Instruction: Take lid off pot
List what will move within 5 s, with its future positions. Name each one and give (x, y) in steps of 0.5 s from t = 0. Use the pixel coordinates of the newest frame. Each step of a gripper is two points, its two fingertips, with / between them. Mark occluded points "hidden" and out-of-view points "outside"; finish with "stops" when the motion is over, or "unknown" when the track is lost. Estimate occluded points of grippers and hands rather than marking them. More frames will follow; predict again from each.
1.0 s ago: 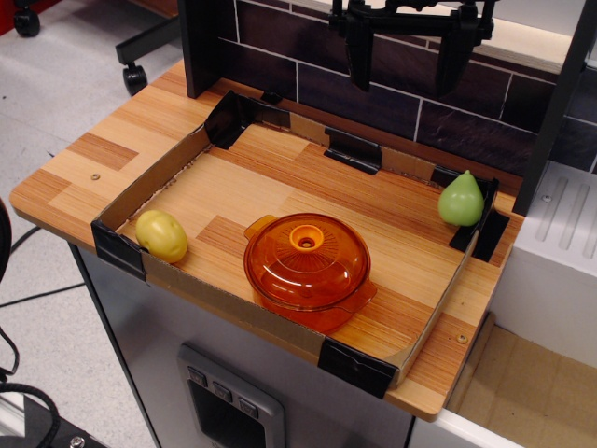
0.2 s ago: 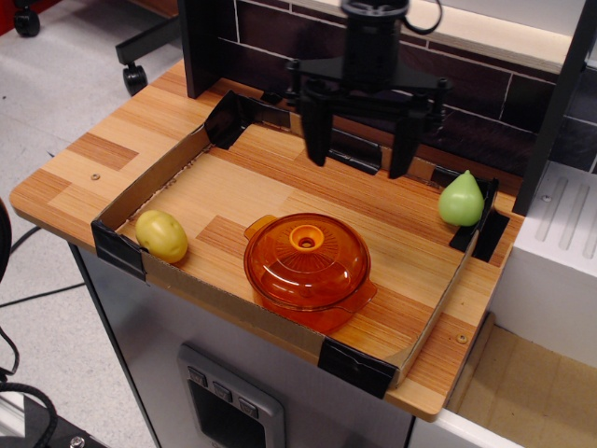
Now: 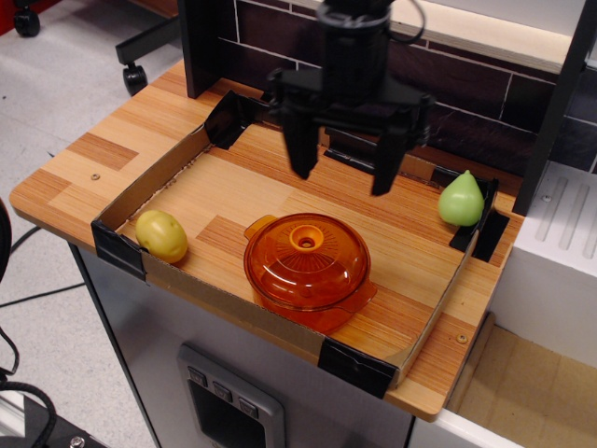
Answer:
orange transparent pot lid: (307, 259) (307, 259) (307, 259) (310, 234) (309, 174) (295, 148) (279, 160) (263, 173) (253, 189) (253, 209) (253, 213)
black robot gripper: (303, 178)/(379, 195) (265, 219)/(337, 243) (269, 243)/(335, 270) (282, 224)/(325, 238) (283, 164)/(321, 169) (271, 137)/(314, 143) (257, 150)/(307, 160) (243, 163)/(300, 178) (232, 179)/(293, 199) (228, 143)/(295, 154) (226, 120)/(293, 128)

